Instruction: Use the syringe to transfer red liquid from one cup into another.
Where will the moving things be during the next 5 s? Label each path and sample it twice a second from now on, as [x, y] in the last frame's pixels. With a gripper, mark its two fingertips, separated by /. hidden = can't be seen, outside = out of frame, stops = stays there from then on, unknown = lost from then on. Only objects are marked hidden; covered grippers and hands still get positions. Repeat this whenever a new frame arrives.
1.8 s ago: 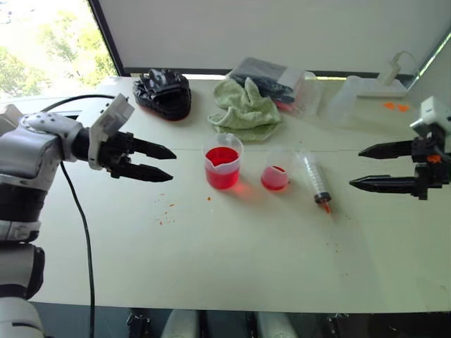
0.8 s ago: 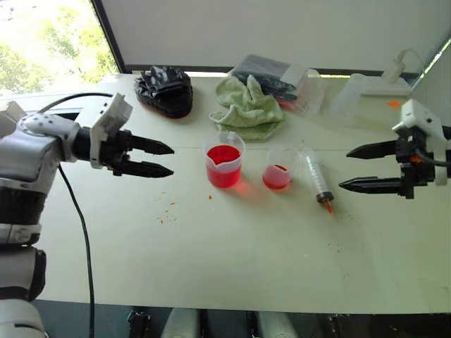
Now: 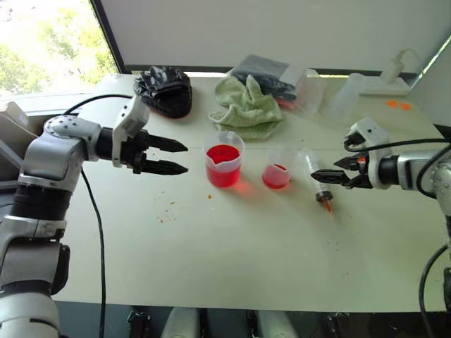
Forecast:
clear syringe with orange tip: [315, 177] [315, 177] [323, 177] [334, 126] [317, 75] [264, 81] [212, 87] [209, 106] [203, 119] [203, 122] [202, 123]
left gripper: [188, 149]/[188, 170] [190, 151]/[192, 173] [185, 145]/[188, 168] [186, 108]/[193, 129] [182, 68]/[192, 88] [174, 43]/[185, 61] [165, 18]/[178, 34] [175, 27]/[187, 43] [181, 34]/[193, 52] [177, 49]/[189, 67] [179, 65]/[188, 80]
right gripper: [333, 163]/[310, 175] [321, 175]/[307, 177] [325, 161]/[307, 176] [336, 119]/[320, 126] [319, 72]/[303, 75] [270, 78]/[250, 82] [220, 84]/[197, 90] [217, 100]/[195, 106] [211, 114]/[189, 119] stops

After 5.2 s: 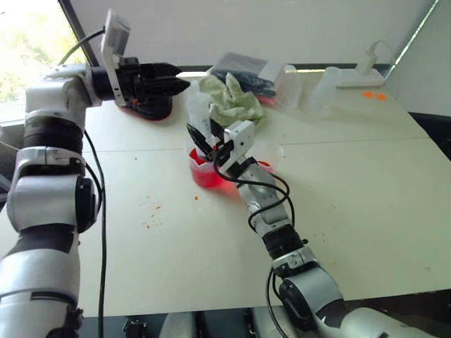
clear syringe with orange tip: [200, 124] [201, 124] [203, 124] [206, 123] [205, 123] [207, 117] [208, 115] [204, 118] [197, 125] [197, 121] [209, 97]
left gripper: [183, 70]/[190, 84] [192, 79]/[195, 91] [202, 81]/[205, 90] [207, 84]/[209, 88] [205, 84]/[207, 87] [207, 72]/[209, 76] [208, 68]/[210, 71] [204, 71]/[206, 75] [191, 70]/[197, 85] [172, 77]/[179, 90] [173, 115]/[176, 130]
right gripper: [209, 118]/[187, 123] [210, 118]/[188, 124] [212, 118]/[191, 124] [214, 117]/[192, 123] [214, 117]/[192, 123] [215, 115]/[193, 120] [216, 115]/[194, 120] [213, 119]/[192, 125] [206, 123]/[185, 130] [207, 119]/[186, 125] [218, 99]/[196, 104]

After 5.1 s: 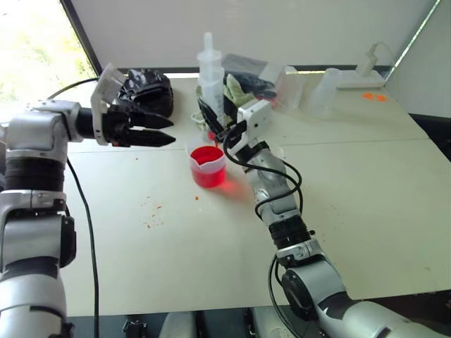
clear syringe with orange tip: [212, 91] [235, 86] [260, 91] [280, 95] [280, 100] [280, 105] [281, 110] [282, 112] [284, 113] [285, 107] [285, 109]
left gripper: [174, 124]/[176, 139] [187, 130]/[188, 150] [198, 125]/[199, 146] [216, 102]/[218, 125] [237, 85]/[242, 105] [259, 67]/[266, 85] [276, 55]/[285, 69] [280, 61]/[288, 76] [284, 71]/[292, 90] [285, 88]/[293, 116] [264, 85]/[270, 108]
right gripper: [221, 94]/[198, 99] [245, 90]/[220, 94] [271, 96]/[245, 98] [291, 101]/[264, 101] [291, 105]/[264, 105] [291, 109]/[264, 110] [291, 113]/[265, 113] [293, 112]/[266, 114] [295, 112]/[268, 113] stops

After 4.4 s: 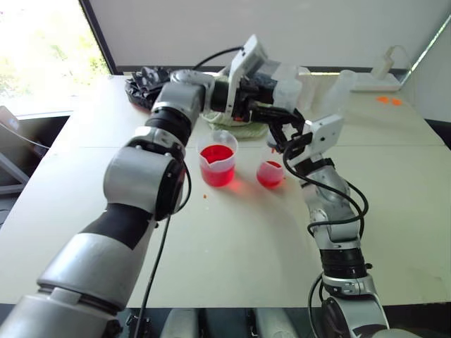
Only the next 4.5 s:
clear syringe with orange tip: [285, 107] [285, 108] [286, 110] [286, 108] [300, 84] [315, 103] [316, 151] [311, 180] stops
left gripper: [290, 89]/[297, 118] [268, 85]/[274, 110] [247, 82]/[251, 102] [197, 126]/[197, 146] [193, 141]/[192, 163] [192, 149]/[191, 173] [191, 153]/[190, 178] [190, 156]/[190, 180] [189, 156]/[188, 181] [183, 156]/[180, 182]
right gripper: [295, 108]/[268, 110] [296, 108]/[269, 110] [297, 109]/[270, 110] [298, 107]/[269, 107] [310, 78]/[284, 82] [322, 96]/[300, 101] [318, 137]/[302, 148] [313, 172]/[297, 175] [319, 161]/[307, 162] [330, 171]/[329, 204]

